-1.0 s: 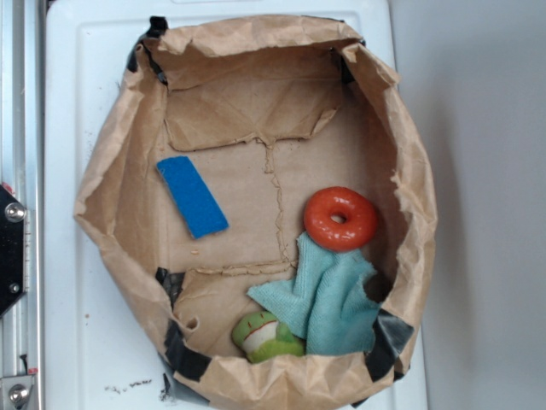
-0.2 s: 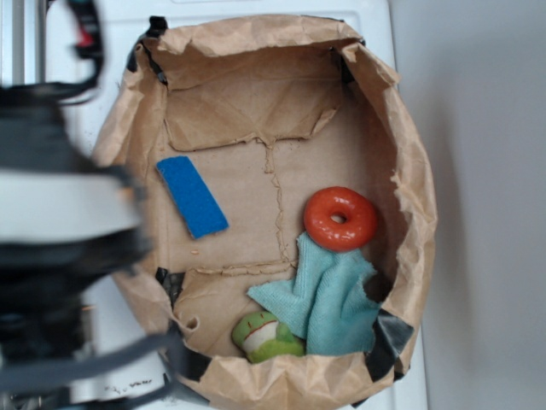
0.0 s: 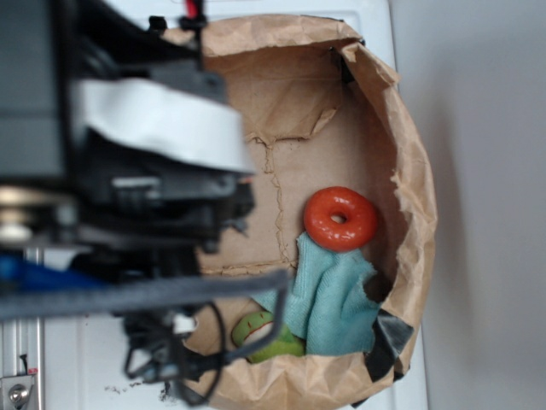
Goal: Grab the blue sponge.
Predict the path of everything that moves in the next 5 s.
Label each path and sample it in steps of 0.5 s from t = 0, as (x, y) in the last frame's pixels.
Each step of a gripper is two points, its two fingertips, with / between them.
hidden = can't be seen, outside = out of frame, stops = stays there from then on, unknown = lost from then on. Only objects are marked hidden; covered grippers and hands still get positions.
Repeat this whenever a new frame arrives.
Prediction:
black robot gripper: (162, 214)/(222, 214) (191, 208)/(250, 210) (219, 203)/(279, 206) (223, 201)/(283, 206) (215, 200)/(275, 208) (214, 191)/(274, 199) (211, 147)/(271, 156) (203, 112)/(263, 124) (175, 120)/(233, 135) (189, 122)/(245, 139) (181, 154)/(230, 174)

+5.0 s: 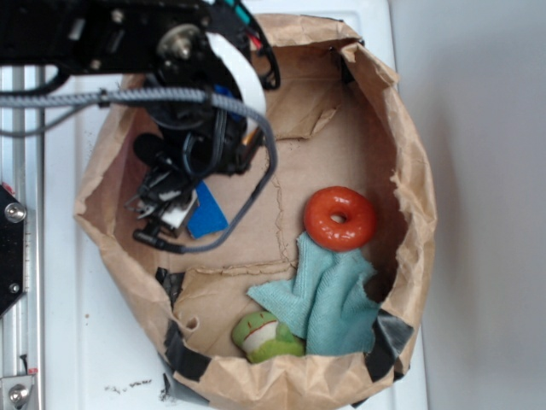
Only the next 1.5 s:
black robot gripper: (181, 154)/(230, 174) (173, 173)/(219, 195) (172, 185)/(213, 204) (177, 187)/(208, 202)

